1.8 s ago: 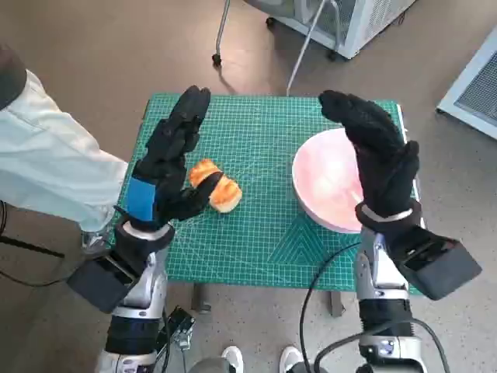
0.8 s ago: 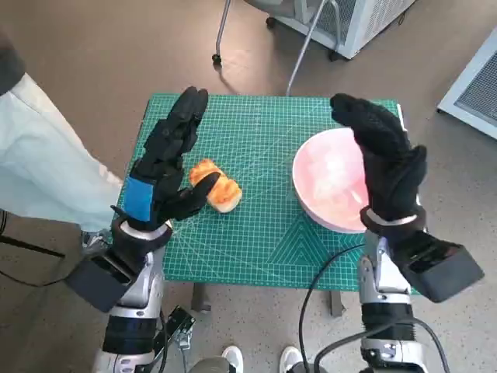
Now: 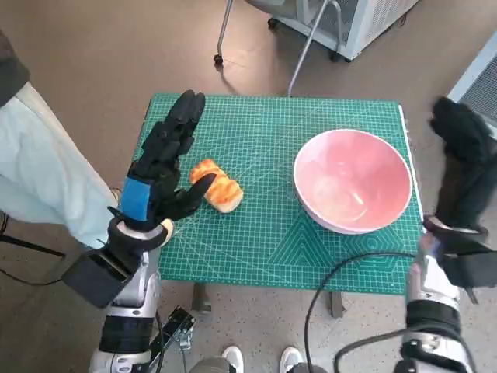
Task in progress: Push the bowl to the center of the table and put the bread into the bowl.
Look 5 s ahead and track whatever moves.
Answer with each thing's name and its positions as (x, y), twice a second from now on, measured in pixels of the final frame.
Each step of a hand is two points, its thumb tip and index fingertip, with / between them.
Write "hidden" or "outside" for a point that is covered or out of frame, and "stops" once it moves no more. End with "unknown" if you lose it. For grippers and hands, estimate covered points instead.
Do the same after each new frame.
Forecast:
pink bowl: (351, 181) (351, 181) (336, 180) (321, 180) (302, 179) (293, 179) stops
left: (213, 176)/(202, 96) (205, 176)/(193, 98) (204, 176)/(192, 98) (203, 176)/(190, 98) (196, 178)/(183, 100) (191, 181)/(178, 103) (191, 183)/(186, 109) (199, 187)/(217, 120) (198, 193)/(233, 142) (195, 195)/(231, 156) (194, 194)/(226, 156)
right: (495, 151)/(442, 101) (495, 165)/(464, 127) (471, 156)/(436, 128) (445, 146)/(408, 129) (421, 129)/(382, 115) (405, 116)/(364, 104) (412, 105)/(360, 86) (431, 93)/(352, 58) (439, 103)/(345, 55) (442, 114)/(347, 61) (439, 115)/(344, 64)

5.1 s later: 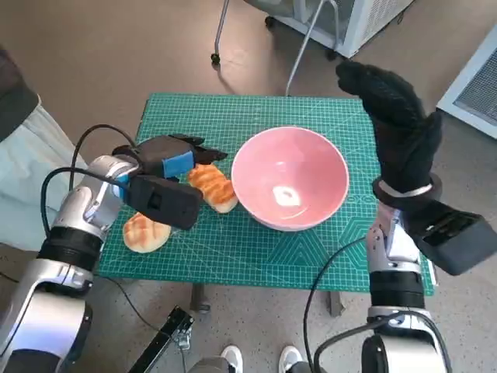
oblong striped bread: (215, 186) (215, 186) (217, 186) (206, 172) (178, 136) (194, 103) (271, 129) (281, 162) (280, 184) (282, 192) (283, 197)
left: (194, 194)/(226, 155) (197, 195)/(227, 160) (205, 197)/(230, 167) (199, 185)/(221, 155) (170, 154)/(191, 114) (182, 121)/(208, 76) (256, 138)/(292, 101) (264, 164)/(304, 141) (258, 171)/(304, 131) (193, 181)/(239, 130) (140, 204)/(185, 147)
right: (437, 114)/(342, 64) (441, 114)/(345, 64) (439, 117)/(343, 66) (437, 120)/(343, 69) (438, 124)/(345, 71) (437, 126)/(346, 73) (432, 126)/(341, 74) (437, 127)/(344, 75) (442, 129)/(349, 75) (440, 131)/(348, 77) (437, 132)/(344, 78)

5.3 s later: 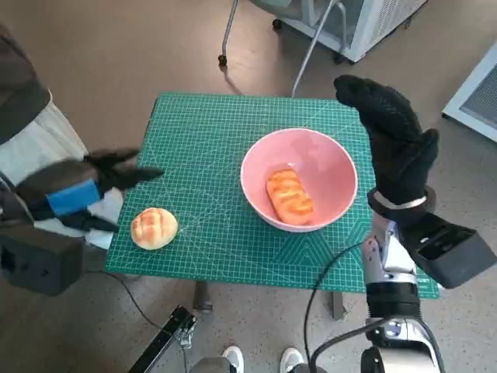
round bread bun: (148, 232) (148, 232) (148, 232) (145, 225) (164, 203) (220, 161) (269, 134) (290, 167) (301, 174) (305, 179) (305, 179)
left: (117, 228)/(162, 172) (125, 246)/(167, 192) (132, 247)/(176, 203) (134, 240)/(170, 208) (155, 219)/(188, 192) (208, 178)/(246, 149) (255, 152)/(296, 122) (274, 181)/(315, 155) (278, 178)/(319, 142) (285, 159)/(316, 97) (268, 147)/(276, 73)
right: (433, 132)/(340, 79) (433, 130)/(339, 79) (436, 130)/(340, 78) (441, 131)/(344, 77) (444, 131)/(346, 76) (443, 128)/(344, 76) (443, 125)/(343, 76) (448, 124)/(345, 74) (451, 124)/(348, 72) (448, 127)/(345, 73) (426, 127)/(327, 70)

